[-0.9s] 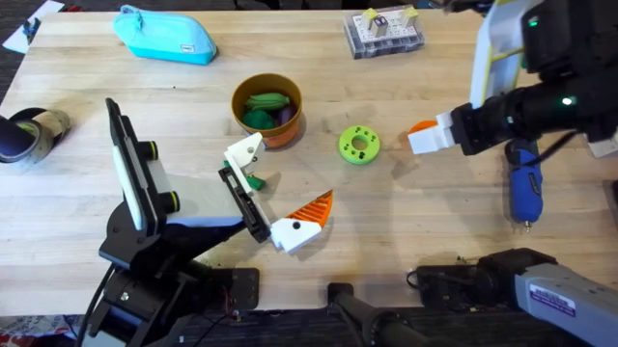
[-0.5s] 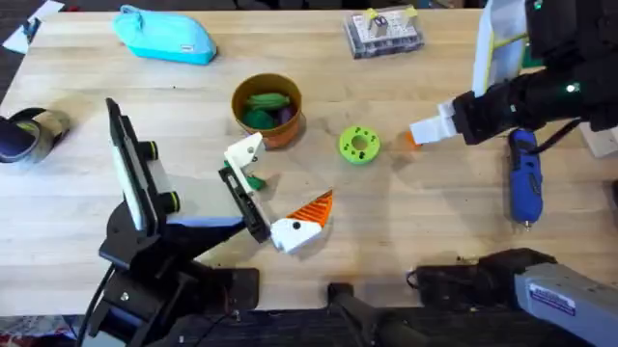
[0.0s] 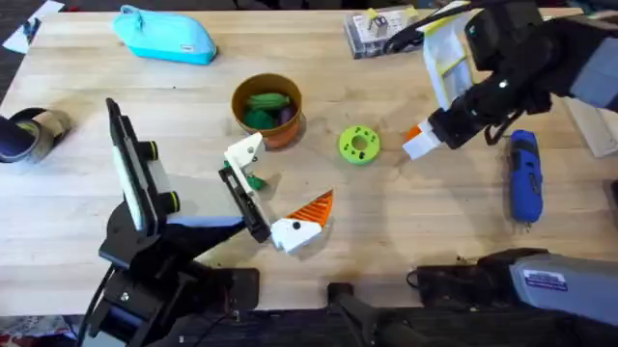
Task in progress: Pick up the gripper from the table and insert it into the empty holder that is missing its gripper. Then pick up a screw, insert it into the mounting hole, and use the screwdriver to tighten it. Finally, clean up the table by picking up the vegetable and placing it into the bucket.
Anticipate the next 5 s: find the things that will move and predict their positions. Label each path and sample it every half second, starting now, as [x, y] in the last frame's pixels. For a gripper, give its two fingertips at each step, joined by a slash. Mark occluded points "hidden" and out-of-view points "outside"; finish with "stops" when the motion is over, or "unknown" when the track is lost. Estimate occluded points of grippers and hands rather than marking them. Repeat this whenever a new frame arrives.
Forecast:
orange gripper finger piece: [416, 139] [417, 138] [423, 124] [380, 104] [350, 126] [319, 148] [301, 152] [294, 146] [297, 145] [294, 145] [291, 145]
robot's right gripper: [412, 149]/[441, 128] [423, 136]/[434, 129] [430, 121]/[430, 121] [392, 105]/[392, 105] [372, 131]/[372, 131] [319, 154]/[319, 154] [300, 145]/[300, 145] [295, 142]/[295, 142] [300, 142]/[300, 142] [301, 143]/[301, 143] [291, 143]/[291, 143]

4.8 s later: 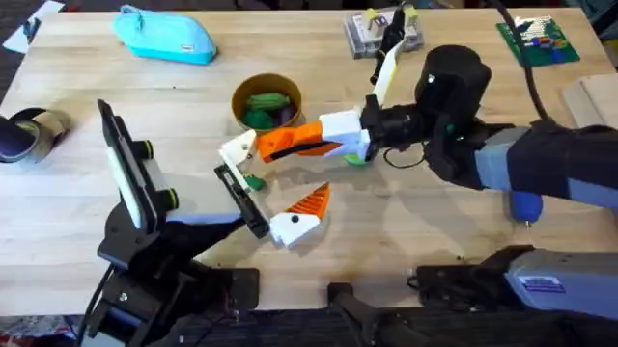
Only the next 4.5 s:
orange gripper finger piece: [293, 145] [289, 145] [287, 145] [283, 145] [275, 144] [267, 142] [263, 142] [264, 144] [266, 146] [267, 148]
robot's left gripper: [295, 142]/[329, 185] [294, 141]/[329, 184] [294, 142]/[329, 184] [293, 141]/[328, 182] [286, 136]/[323, 174] [288, 138]/[325, 176] [286, 136]/[323, 174] [283, 135]/[322, 171] [283, 134]/[321, 170] [295, 142]/[329, 185]
robot's right gripper: [295, 144]/[295, 144] [290, 143]/[290, 143] [288, 147]/[288, 147] [285, 146]/[285, 146] [275, 137]/[275, 137] [264, 142]/[264, 142] [259, 141]/[259, 141] [255, 136]/[255, 136] [254, 135]/[255, 137] [243, 137]/[251, 149]

